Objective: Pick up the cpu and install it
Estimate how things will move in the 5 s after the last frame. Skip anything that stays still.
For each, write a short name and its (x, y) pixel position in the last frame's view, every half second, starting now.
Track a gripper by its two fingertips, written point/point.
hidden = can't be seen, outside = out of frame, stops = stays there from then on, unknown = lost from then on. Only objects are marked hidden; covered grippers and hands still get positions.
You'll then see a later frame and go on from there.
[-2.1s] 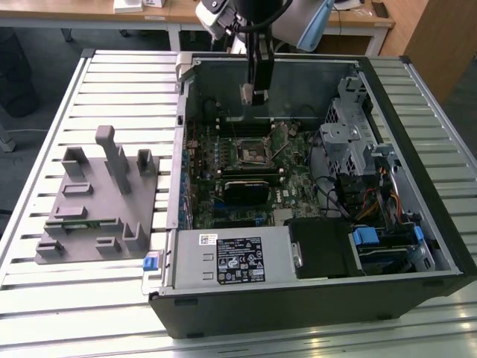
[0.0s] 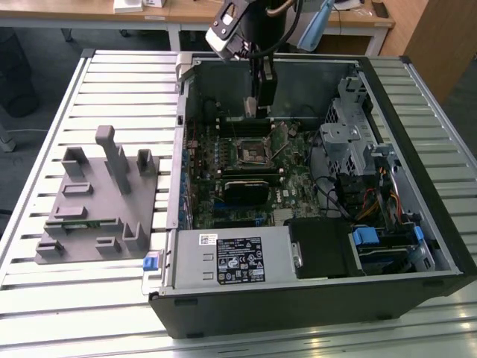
square silver CPU: (256, 107) (256, 112) (256, 115) (256, 117) (256, 119) (255, 122) (255, 124) (255, 127) (255, 130) (254, 132) (254, 134)
black robot gripper: (261, 118)/(258, 102) (261, 122)/(258, 106) (261, 125)/(258, 110) (260, 127)/(257, 112) (260, 129)/(257, 114) (260, 131)/(257, 116) (259, 133)/(257, 119) (259, 137)/(257, 122) (259, 139)/(256, 124) (259, 142)/(256, 127) (258, 144)/(256, 129)

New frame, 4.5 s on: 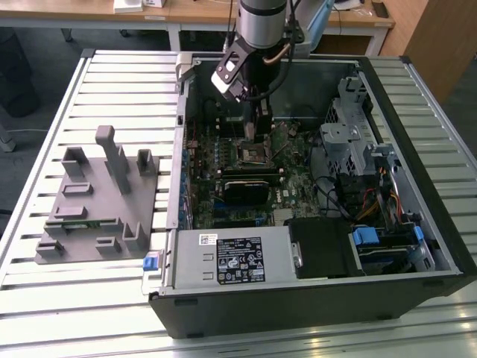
square silver CPU: (254, 132) (254, 134) (254, 137) (254, 139) (254, 141) (254, 143) (254, 144) (254, 146) stops
black robot gripper: (259, 142)/(256, 127) (258, 144)/(256, 129) (258, 146)/(256, 132) (258, 148)/(256, 134) (258, 150)/(256, 136) (257, 152)/(255, 138) (257, 153)/(255, 139) (257, 155)/(255, 141) stops

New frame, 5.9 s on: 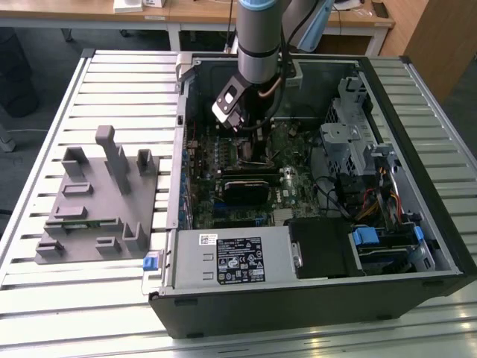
black robot gripper: (256, 160)/(254, 145) (256, 160)/(254, 145) (256, 161)/(254, 145) (256, 160)/(254, 144) (255, 159)/(254, 143) (255, 157)/(254, 141) (255, 155)/(254, 140) (255, 152)/(254, 137) (254, 148)/(254, 135) (254, 146)/(254, 133) (254, 144)/(254, 131)

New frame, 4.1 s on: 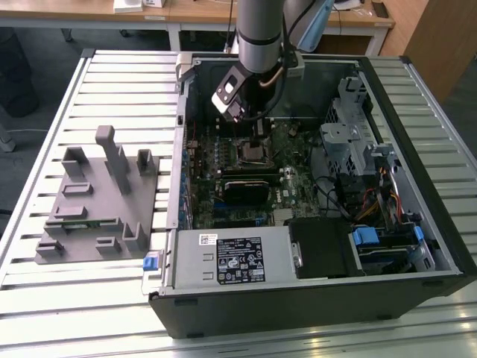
black robot gripper: (254, 148)/(254, 134) (254, 146)/(254, 133) (254, 143)/(254, 131) (255, 139)/(255, 127) (255, 135)/(255, 124) (256, 131)/(255, 120) (258, 129)/(257, 117) (261, 127)/(260, 116) (264, 126)/(263, 115) (267, 125)/(266, 114) (272, 125)/(271, 113)

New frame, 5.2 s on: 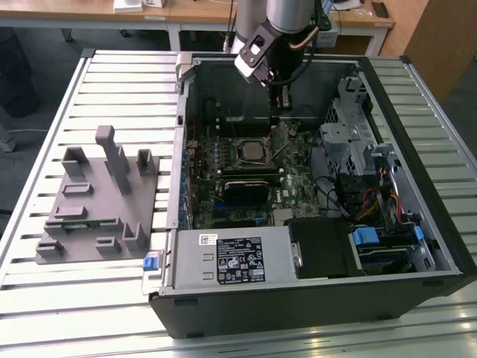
black robot gripper: (274, 125)/(273, 113) (276, 126)/(275, 115) (278, 128)/(277, 116) (281, 128)/(280, 117) (284, 128)/(284, 117) (288, 128)/(287, 117) (290, 128)/(288, 117) (291, 128)/(290, 117) (293, 129)/(292, 118) stops

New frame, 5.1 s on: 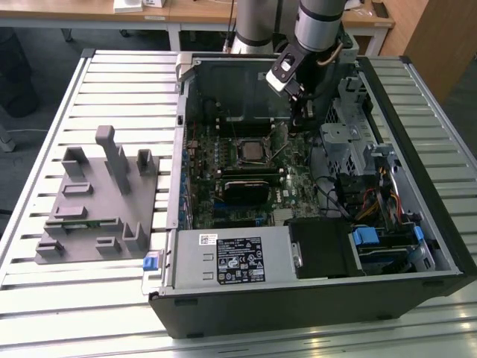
metal CPU socket retention frame: (278, 140) (277, 140) (275, 139) (272, 139) (270, 138) (262, 143) (253, 151) stops
black robot gripper: (294, 133)/(292, 122) (291, 133)/(290, 123) (288, 133)/(287, 123) (283, 133)/(282, 123) (279, 133)/(278, 122) (275, 133)/(274, 123) (272, 134)/(272, 124) (269, 136)/(268, 125) (261, 136)/(260, 126) (254, 137)/(253, 127) (249, 139)/(249, 129)

